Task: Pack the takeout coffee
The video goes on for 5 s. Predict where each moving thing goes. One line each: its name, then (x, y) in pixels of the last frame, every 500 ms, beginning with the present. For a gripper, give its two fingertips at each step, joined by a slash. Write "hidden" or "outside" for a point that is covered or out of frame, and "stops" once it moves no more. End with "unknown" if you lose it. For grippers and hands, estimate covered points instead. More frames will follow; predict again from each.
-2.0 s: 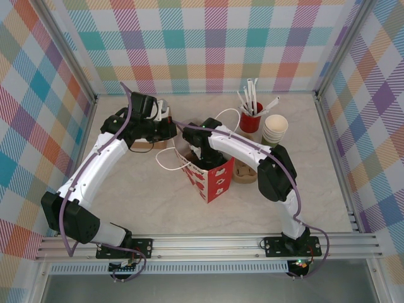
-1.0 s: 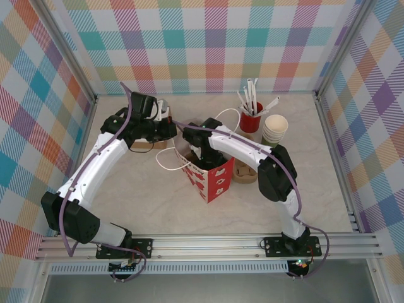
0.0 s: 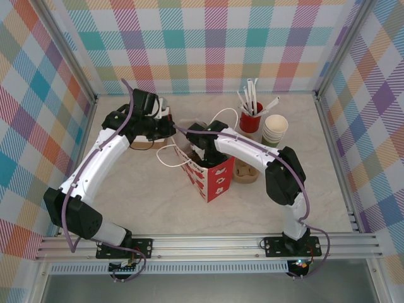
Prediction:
robot's left gripper: (174, 130)/(174, 130) (175, 130)/(175, 130) (175, 130)/(175, 130) (175, 130)/(175, 130) (175, 131)/(175, 131) (175, 131)/(175, 131) (175, 131)/(175, 131) (174, 130)/(174, 130) (174, 130)/(174, 130) (168, 129)/(178, 127) (154, 119)/(173, 116)
robot's right gripper: (203, 182)/(219, 172) (201, 180)/(219, 170) (197, 175)/(217, 164) (196, 168)/(216, 156) (196, 167)/(217, 156) (196, 167)/(217, 156) (195, 161)/(216, 150) (195, 152)/(215, 142) (202, 140)/(218, 133) (239, 119)/(252, 115) (264, 114)/(277, 114)

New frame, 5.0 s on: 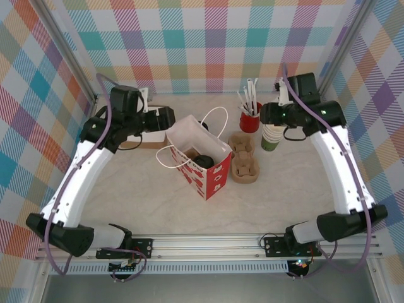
robot's left gripper: (153, 119)/(172, 116) (132, 127)/(156, 124) (132, 130)/(156, 127) stops
robot's right gripper: (263, 114)/(277, 114) (262, 105)/(275, 107) (261, 106)/(272, 108) (260, 113)/(268, 114) (258, 113)/(267, 114) (260, 106)/(268, 107) (257, 110)/(267, 110) (256, 113)/(265, 114) (257, 111)/(263, 111) (259, 112)/(259, 112) (271, 104)/(271, 104)

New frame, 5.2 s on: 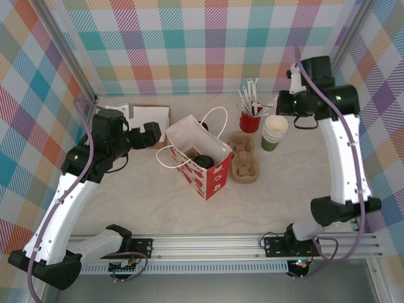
white wrapped straw: (268, 106) (239, 123) (207, 133) (198, 153) (197, 157) stops
robot's left gripper: (131, 132)/(156, 128) (119, 139)/(144, 132) (115, 139)/(140, 132) (117, 140)/(142, 132) (110, 146)/(129, 131) (108, 146)/(123, 134) (113, 137)/(125, 130) (116, 138)/(125, 133) (119, 136)/(124, 135) (120, 131)/(129, 128) (121, 129)/(130, 126)
robot's right gripper: (280, 105)/(281, 105) (268, 117)/(268, 117) (223, 128)/(224, 128) (202, 120)/(211, 117) (234, 134)/(256, 126) (246, 147)/(271, 140) (243, 152)/(268, 144) stops

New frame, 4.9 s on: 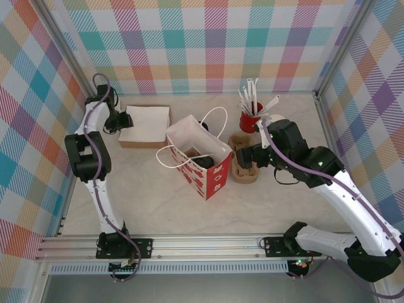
white paper napkin: (145, 124) (145, 124) (142, 121) (131, 112) (121, 103) (125, 93) (146, 85) (161, 99) (173, 111) (187, 119) (196, 133)
robot's left gripper: (121, 130)/(130, 127) (121, 127)/(130, 124) (125, 127)/(129, 126) (127, 127)/(127, 127) (121, 97)/(121, 97) (128, 79)/(128, 79) (135, 71)/(135, 71) (158, 89)/(158, 89) (166, 92)/(166, 92) (153, 90)/(162, 102) (121, 115)/(143, 125)
robot's right gripper: (240, 152)/(265, 144) (240, 152)/(265, 144) (240, 153)/(265, 144) (240, 153)/(265, 145) (239, 150)/(263, 140) (218, 142)/(236, 121) (194, 125)/(206, 98) (188, 115)/(197, 85) (178, 116)/(180, 106) (200, 118)/(200, 117) (204, 140)/(204, 139)

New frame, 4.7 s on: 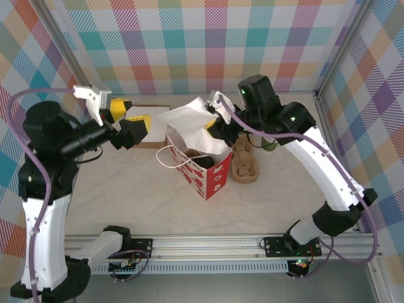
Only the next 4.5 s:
white paper napkin: (195, 125) (196, 141) (201, 146) stops
robot's left gripper: (133, 103)/(151, 116) (117, 118)/(141, 127) (118, 122)/(142, 130) (119, 123)/(143, 130) (122, 124)/(145, 131) (112, 142)/(136, 136) (106, 167)/(129, 156) (110, 165)/(133, 156) (123, 156)/(145, 153) (130, 152)/(151, 151)
robot's right gripper: (206, 129)/(207, 128) (201, 147)/(202, 147) (204, 159)/(205, 158) (201, 159)/(205, 154) (202, 152)/(211, 138) (232, 143)/(254, 125) (273, 162)/(299, 161) (272, 170)/(295, 172) (264, 149)/(286, 149) (267, 145)/(288, 145)

